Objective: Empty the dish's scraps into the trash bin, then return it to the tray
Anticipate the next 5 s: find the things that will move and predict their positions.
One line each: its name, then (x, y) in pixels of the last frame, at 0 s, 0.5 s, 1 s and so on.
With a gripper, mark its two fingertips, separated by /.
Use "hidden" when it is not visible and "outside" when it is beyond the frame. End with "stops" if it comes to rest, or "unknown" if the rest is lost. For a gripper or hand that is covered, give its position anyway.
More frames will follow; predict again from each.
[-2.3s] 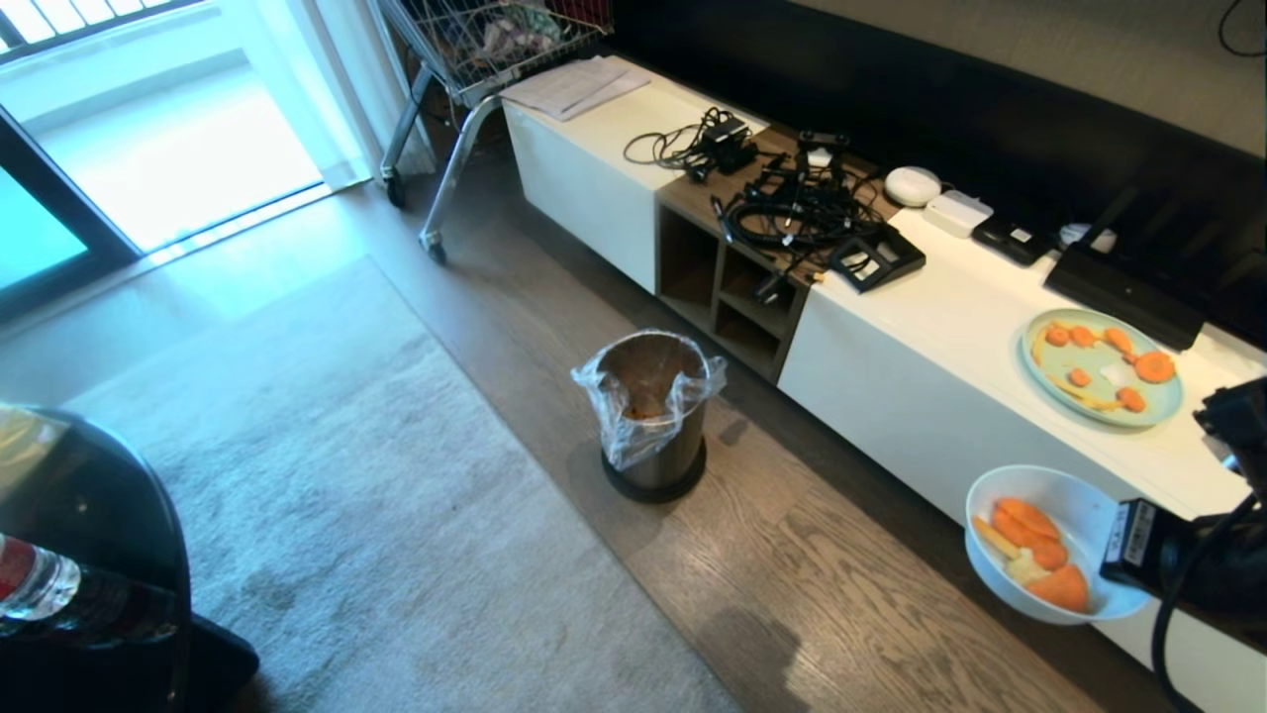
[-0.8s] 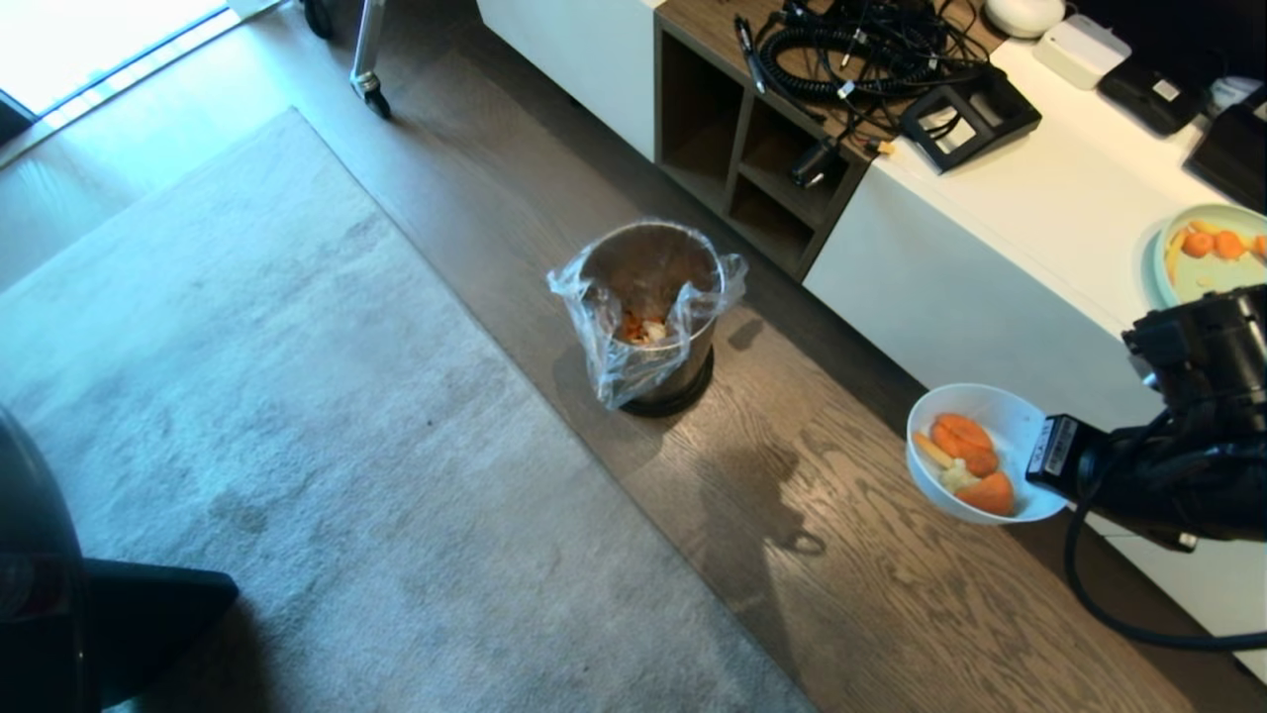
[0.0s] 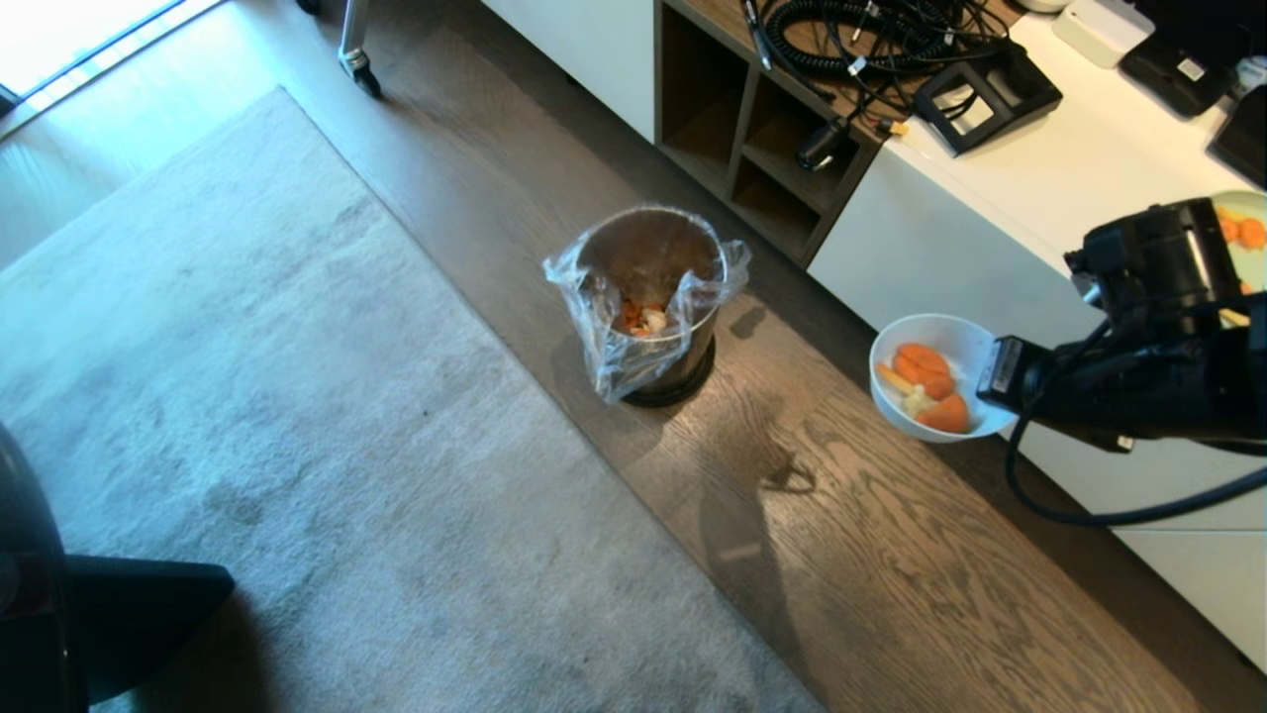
light blue bowl: (942, 378) (861, 284) (791, 237) (753, 219) (721, 212) (693, 207) (685, 210) (676, 214) (668, 217) stops
orange and yellow food scraps: (923, 388) (850, 294) (782, 248) (743, 229) (711, 219) (684, 212) (677, 212) (671, 212) (665, 212) (658, 210) (657, 219)
robot's right gripper: (983, 396)/(988, 398) (903, 293)/(907, 294) (825, 237)/(829, 238) (790, 216)/(794, 216) (763, 207)/(766, 207) (724, 203)/(728, 203) (712, 200)/(716, 201) (707, 201)/(711, 201) (709, 197)/(713, 196) (695, 181)/(699, 179) (700, 175)/(704, 172)

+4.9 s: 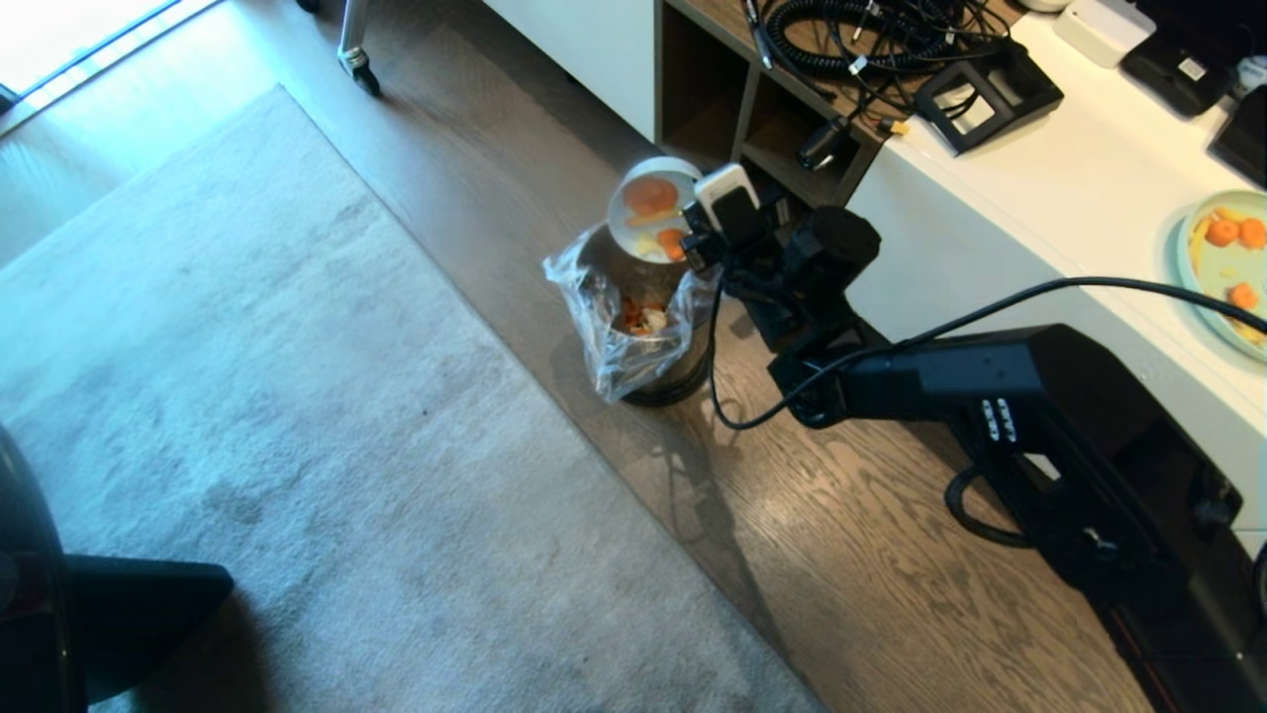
light blue bowl: (659, 210) (668, 207) (666, 206) (649, 207) (637, 210) (643, 196) (649, 182) (656, 171) (660, 151) (669, 142) (696, 136)
orange and yellow food scraps: (655, 218) (663, 222) (661, 225) (649, 228) (641, 234) (648, 224) (654, 215) (658, 209) (652, 281) (647, 313) (647, 315)
robot's right gripper: (697, 175)/(701, 172) (709, 174)/(713, 172) (696, 169)/(700, 167) (689, 166)/(693, 163) (665, 171)/(669, 168) (669, 160)/(673, 157) (680, 141)/(684, 137) (690, 126)/(694, 122) (697, 101)/(701, 97) (705, 98)/(709, 94) (736, 94)/(741, 91)

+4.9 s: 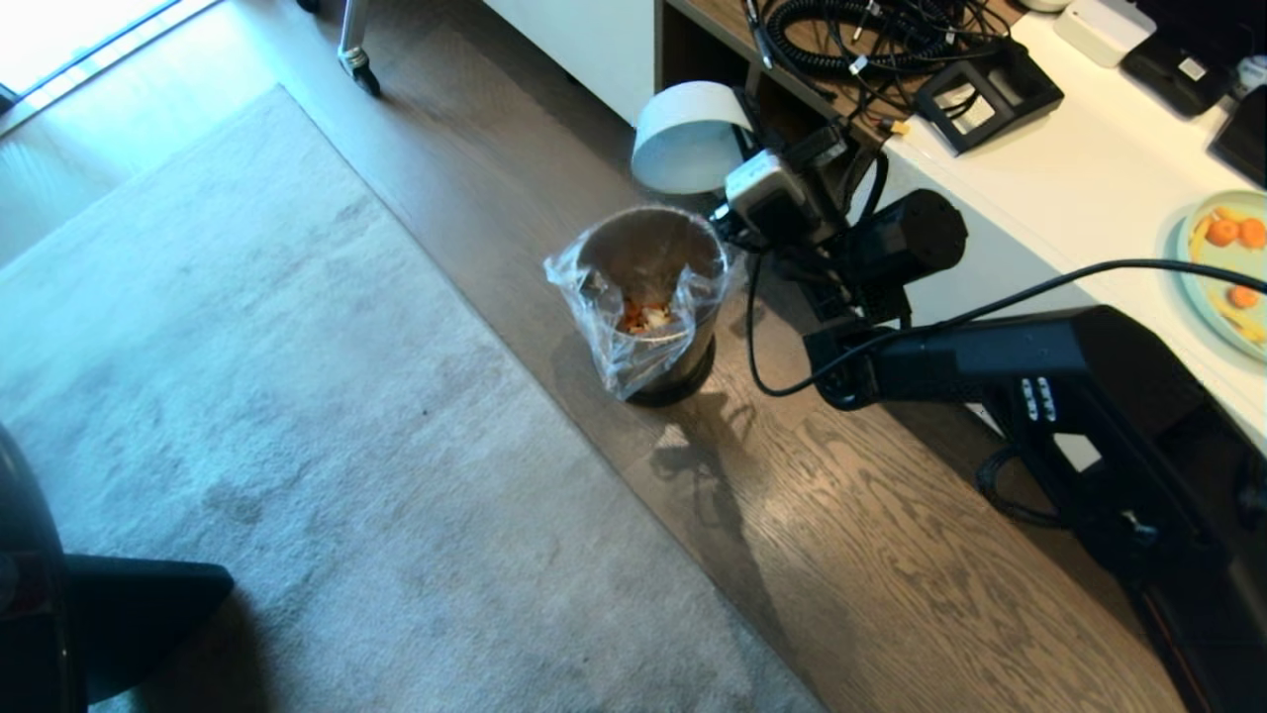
light blue bowl: (693, 139) (719, 118) (760, 146) (862, 247) (973, 359) (1060, 537) (1144, 682) (1148, 711) (1211, 708) (1225, 707) (1225, 707)
robot's right gripper: (730, 95)/(734, 92) (760, 73)/(765, 70) (799, 95)/(804, 92) (890, 198)/(895, 196) (1019, 328)/(1025, 327) (1101, 509)/(1107, 508) (1199, 693)/(1206, 692) outside outside outside outside

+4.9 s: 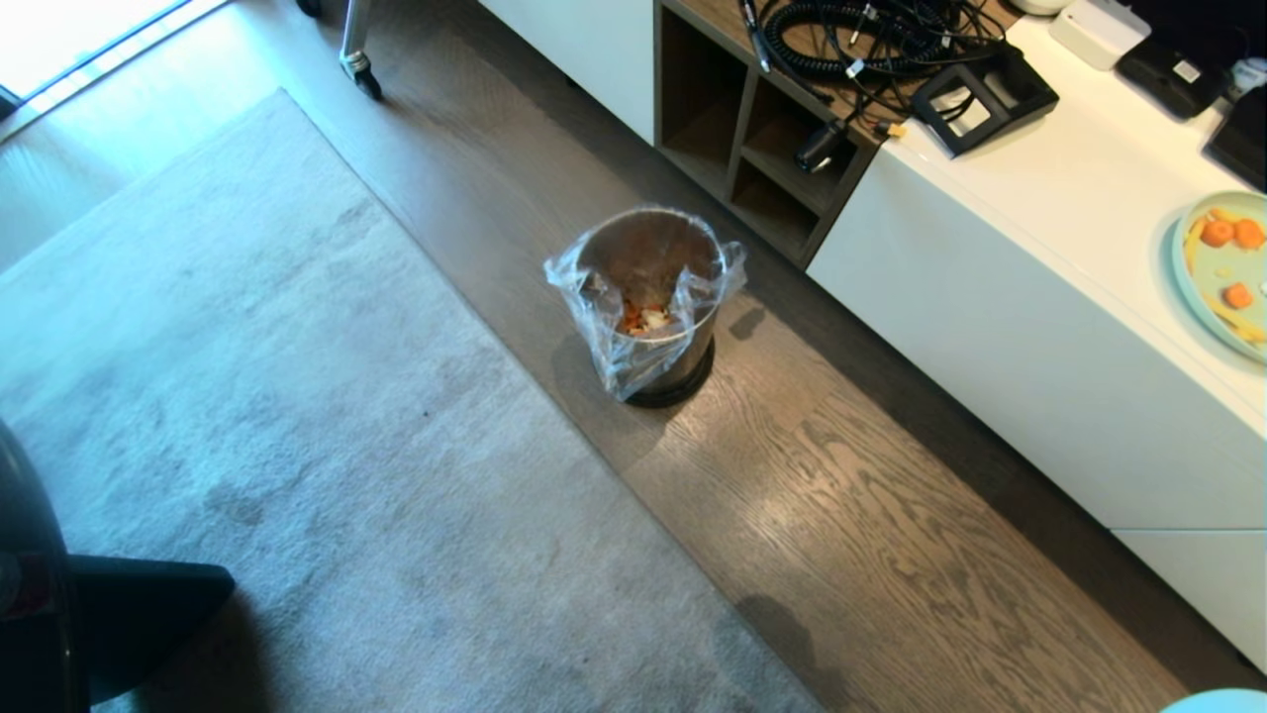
orange and yellow food scraps: (647, 315) (647, 315) (646, 325) (645, 343) (645, 372) (645, 401) hidden hidden hidden hidden hidden

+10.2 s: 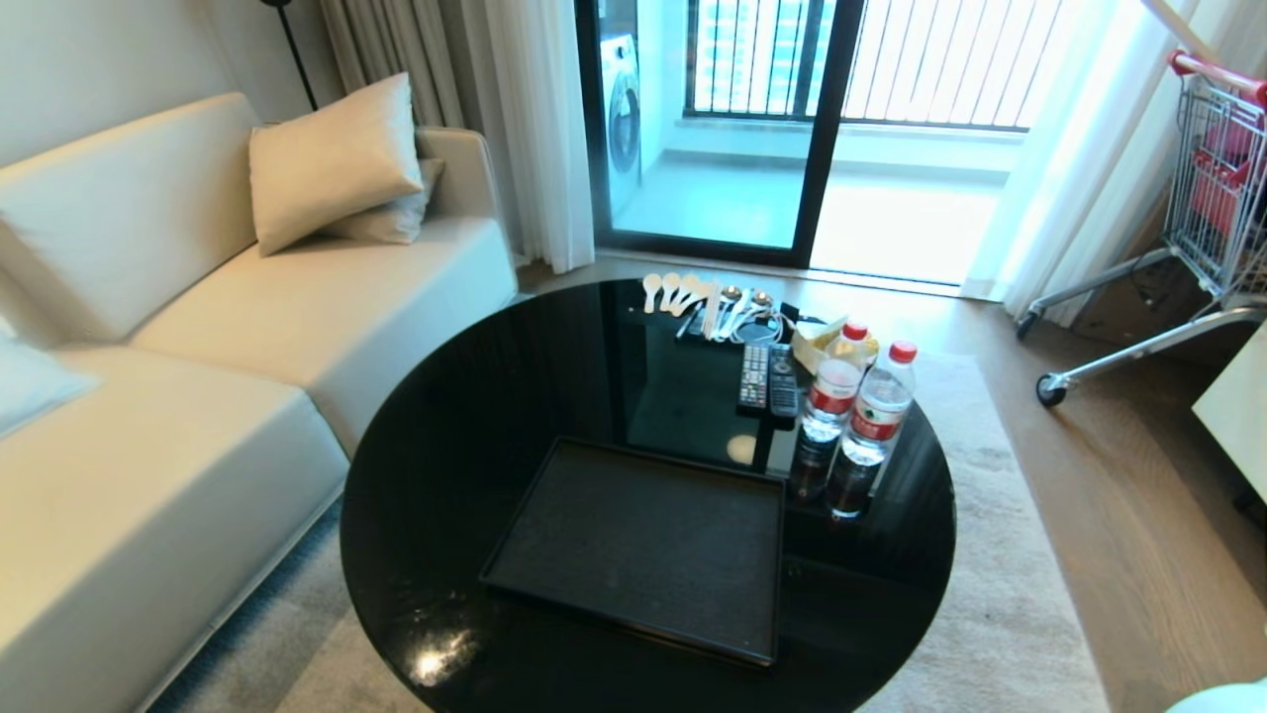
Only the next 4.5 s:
light blue bowl: (1227, 707) (1227, 707) (1241, 688) (1120, 536) (873, 464) (728, 485) (707, 514) (696, 529) stops
robot's right gripper: outside outside outside (1169, 451)/(1174, 448) (865, 404)/(869, 402) (749, 493)/(753, 493) (723, 522)/(727, 522) (734, 525)/(738, 526) (742, 530)/(746, 530) (745, 534)/(749, 535)

